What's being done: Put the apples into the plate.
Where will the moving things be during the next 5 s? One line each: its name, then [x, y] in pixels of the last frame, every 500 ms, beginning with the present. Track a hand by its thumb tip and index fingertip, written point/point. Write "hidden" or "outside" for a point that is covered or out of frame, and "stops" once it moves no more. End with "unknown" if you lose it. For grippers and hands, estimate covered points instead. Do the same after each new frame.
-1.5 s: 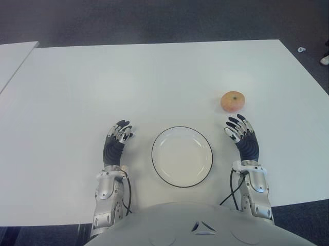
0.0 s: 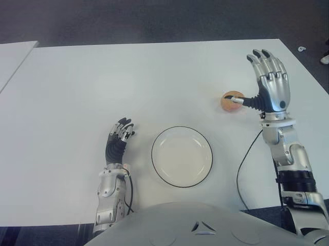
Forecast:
left robot hand: [132, 127]/[125, 118] [131, 126]/[125, 118] [130, 127]/[124, 118] [129, 128]/[123, 119] [127, 129]/[122, 120] [126, 129]/[121, 121] [126, 130]/[121, 121] [126, 131]/[121, 123] [125, 132]/[120, 123] [124, 133]/[119, 124] [124, 134]/[119, 125]
right robot hand: [225, 97]/[248, 56] [221, 92]/[237, 56] [217, 93]/[229, 63] [215, 95]/[225, 70] [215, 96]/[225, 72] [214, 99]/[225, 74] [215, 102]/[225, 77] [216, 108]/[226, 84] [217, 109]/[229, 86] [218, 108]/[232, 85] [218, 107]/[232, 85]

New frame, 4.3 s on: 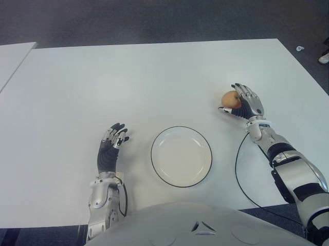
red-yellow apple: [233, 101] [233, 100] [233, 100] [232, 100] [231, 100] [231, 100] [232, 99] [229, 95] [225, 91] [222, 87] [201, 108]
right robot hand: [218, 108]/[231, 86] [218, 107]/[232, 85] [218, 107]/[232, 85] [218, 106]/[231, 85] [216, 108]/[228, 88] [216, 108]/[227, 89] [217, 107]/[228, 89] [215, 106]/[224, 84] [212, 105]/[218, 79] [209, 104]/[213, 74] [193, 127]/[190, 95]

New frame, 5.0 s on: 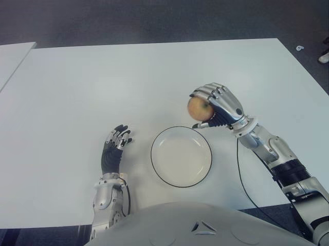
red-yellow apple: [201, 108] [192, 122] [183, 136] [176, 148] [177, 148] [177, 149] [177, 152] [178, 152] [178, 151] [179, 152] [178, 156]
right robot hand: [193, 127]/[190, 95] [188, 143]/[180, 111] [182, 158]/[169, 126] [178, 171]/[160, 139] [178, 171]/[161, 140] [178, 172]/[162, 141] [177, 174]/[162, 144] [178, 174]/[163, 143] [178, 172]/[164, 141] [178, 174]/[166, 140] [179, 176]/[163, 137]

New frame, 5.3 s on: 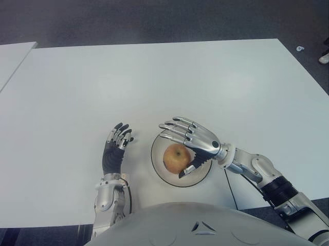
left robot hand: [130, 133]/[122, 123] [130, 133]/[122, 124] [130, 133]/[122, 124] [129, 133]/[123, 124] [126, 132]/[120, 123] [124, 129]/[118, 121] [122, 127]/[116, 120] [122, 123]/[117, 115] [124, 117]/[118, 110] [125, 112]/[120, 105] [127, 108]/[122, 100]
right robot hand: [179, 177]/[160, 135] [180, 178]/[160, 135] [179, 165]/[166, 120] [193, 132]/[193, 91] [224, 121]/[223, 96] [242, 119]/[240, 106] [236, 122]/[236, 109] [232, 118]/[234, 106] [228, 112]/[232, 101] [224, 107]/[231, 96] [221, 107]/[229, 95]

